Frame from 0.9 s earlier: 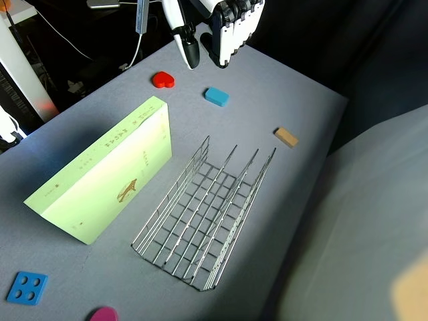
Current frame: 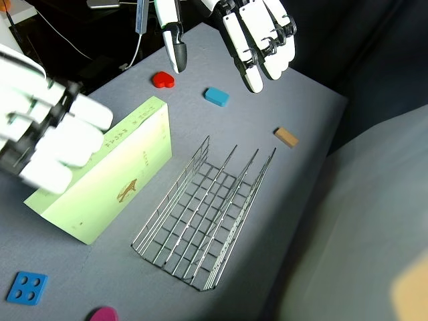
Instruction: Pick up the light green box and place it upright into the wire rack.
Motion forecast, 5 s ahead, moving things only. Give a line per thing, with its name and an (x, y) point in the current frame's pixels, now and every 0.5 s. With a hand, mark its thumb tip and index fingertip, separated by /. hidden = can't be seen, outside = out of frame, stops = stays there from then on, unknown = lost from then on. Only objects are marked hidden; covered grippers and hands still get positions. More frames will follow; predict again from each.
light green box: (105, 169) (105, 169) (105, 169) (105, 169) (105, 169) (105, 169) (95, 166) (85, 163) (96, 162) (134, 159) (165, 159)
left white robot hand: (33, 124)/(109, 120) (87, 127)/(161, 140) (104, 124)/(164, 130) (101, 131)/(170, 138) (102, 136)/(165, 145) (106, 140)/(152, 152) (96, 135)/(144, 146) (87, 129)/(136, 140) (98, 119)/(149, 128) (132, 114)/(187, 121) (154, 117)/(214, 120)
right white robot hand: (180, 70)/(257, 90) (183, 69)/(259, 88) (200, 61)/(274, 74) (199, 60)/(273, 74) (199, 59)/(272, 74) (200, 59)/(273, 73) stops

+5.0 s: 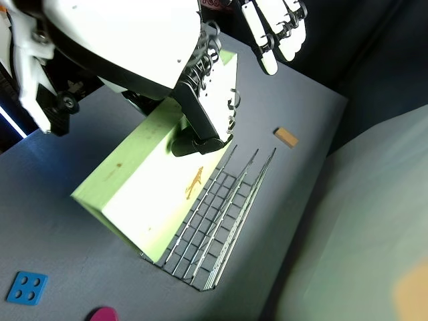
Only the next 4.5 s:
light green box: (165, 159) (175, 169) (183, 169) (187, 179) (186, 188) (185, 191) (184, 191) stops
left white robot hand: (154, 117)/(214, 120) (171, 137)/(220, 142) (177, 140)/(222, 142) (181, 152)/(220, 160) (181, 158)/(219, 169) (173, 160)/(231, 174) (151, 158)/(230, 167) (127, 154)/(224, 158) (57, 157)/(130, 159) (17, 150)/(59, 155)
right white robot hand: (202, 58)/(272, 72) (202, 58)/(272, 72) (201, 58)/(271, 72) (195, 60)/(264, 76) (184, 64)/(254, 83) (167, 73)/(236, 95) (161, 75)/(230, 98) (159, 75)/(227, 99) (155, 75)/(217, 100) (173, 69)/(198, 73)

